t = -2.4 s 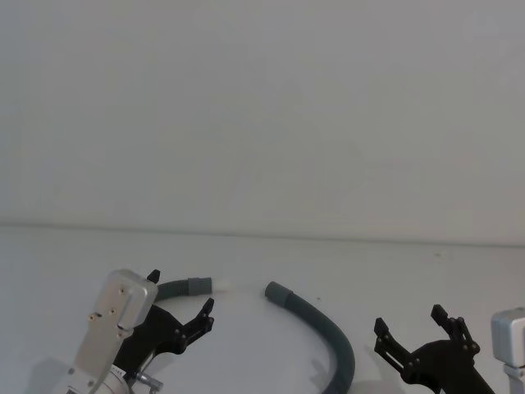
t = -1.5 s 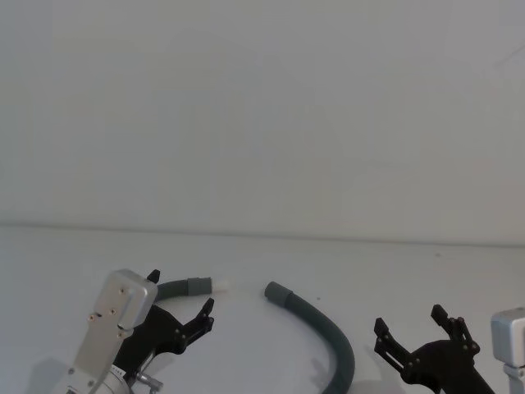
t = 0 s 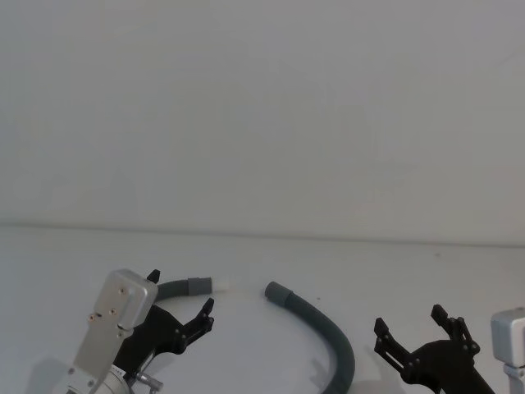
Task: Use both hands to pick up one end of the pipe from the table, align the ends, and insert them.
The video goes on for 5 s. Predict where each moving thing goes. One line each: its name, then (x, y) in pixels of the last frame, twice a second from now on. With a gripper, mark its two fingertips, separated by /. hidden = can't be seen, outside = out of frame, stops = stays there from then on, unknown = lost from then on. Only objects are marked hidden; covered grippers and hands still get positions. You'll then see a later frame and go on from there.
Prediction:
robot's left gripper: (161, 273)/(212, 302) (161, 273)/(212, 302) (161, 273)/(212, 302) (160, 274)/(211, 303) (153, 283)/(203, 308) (140, 276)/(190, 297) (124, 273)/(174, 289) (108, 281)/(158, 294) (106, 287)/(154, 302) (105, 293)/(150, 311) (111, 285)/(153, 305)

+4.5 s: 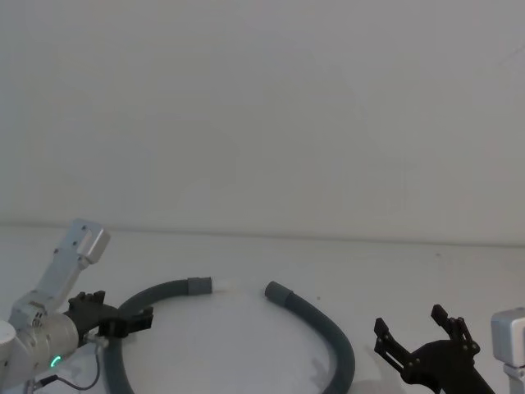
robot's left gripper: (105, 293)/(150, 311) (111, 285)/(153, 305) (122, 276)/(162, 299) (128, 281)/(166, 303) (133, 281)/(171, 303) (134, 282)/(173, 303) (133, 281)/(173, 302) (127, 282)/(167, 302) (125, 284)/(165, 304) (124, 288)/(161, 306) (131, 294)/(151, 303)

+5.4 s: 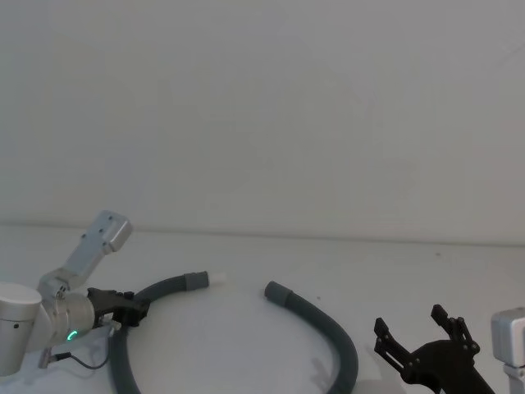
robot's right gripper: (376, 322)/(431, 307) (376, 322)/(431, 307) (374, 319)/(430, 304) (348, 291)/(402, 273) (310, 279)/(362, 258) (290, 286)/(338, 265) (283, 283)/(329, 261) (288, 286)/(330, 260) (291, 301)/(329, 272) (289, 316)/(325, 287) (288, 316)/(324, 290)

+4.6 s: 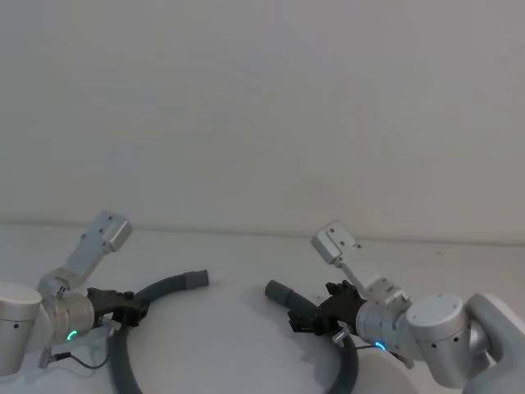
robot's right gripper: (289, 316)/(325, 288) (288, 316)/(324, 292) (287, 319)/(323, 297) (287, 319)/(324, 299) (287, 319)/(323, 300) (289, 318)/(321, 301) (287, 320)/(324, 300) (287, 319)/(323, 300) (289, 318)/(321, 301) stops

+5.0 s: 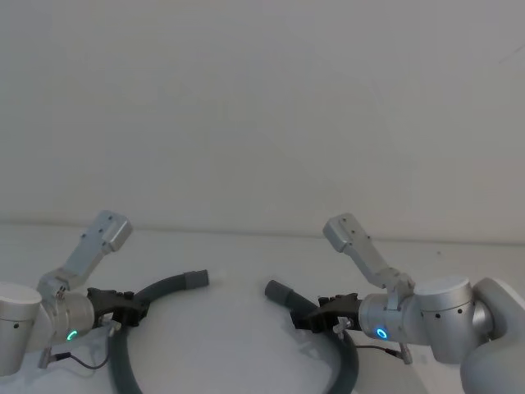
gray corrugated hose: (233, 345) (233, 345) (233, 345) (232, 345) (231, 345) (230, 344) (230, 342) (231, 336) (233, 329) (235, 323) (239, 318)
robot's left gripper: (134, 296)/(146, 302) (134, 296)/(146, 302) (134, 296)/(146, 302) (134, 296)/(146, 302) (134, 296)/(146, 302) (134, 296)/(146, 302) (134, 296)/(146, 302) (134, 296)/(146, 302) (133, 279)/(144, 285) (144, 248)/(154, 256) (155, 229)/(165, 239)
robot's right gripper: (292, 316)/(317, 303) (294, 315)/(316, 304) (296, 314)/(314, 305) (298, 313)/(312, 306) (300, 313)/(311, 306) (300, 312)/(311, 306) (298, 298)/(309, 292) (294, 268)/(304, 262) (296, 267)/(305, 260) (300, 273)/(308, 265) (298, 274)/(306, 265)

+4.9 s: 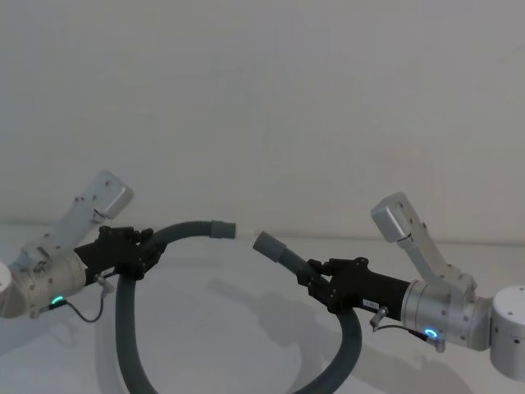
gray corrugated hose: (239, 319) (238, 313) (239, 311) (241, 310) (242, 309) (242, 311) (243, 311) (245, 311) (246, 313) (246, 315) (241, 316)
robot's left gripper: (154, 232)/(164, 242) (151, 219)/(161, 229) (148, 208)/(157, 219) (154, 200)/(164, 213) (159, 206)/(169, 219) (156, 210)/(165, 224) (155, 208)/(165, 222) (154, 206)/(163, 220) (163, 214)/(172, 228) (167, 218)/(175, 233) (156, 214)/(164, 229)
robot's right gripper: (298, 275)/(306, 266) (301, 268)/(309, 259) (314, 269)/(322, 260) (316, 274)/(324, 265) (318, 269)/(326, 260) (323, 266)/(331, 258) (325, 266)/(333, 257) (326, 273)/(333, 263) (326, 274)/(333, 264) (325, 276)/(332, 266) (323, 280)/(330, 269)

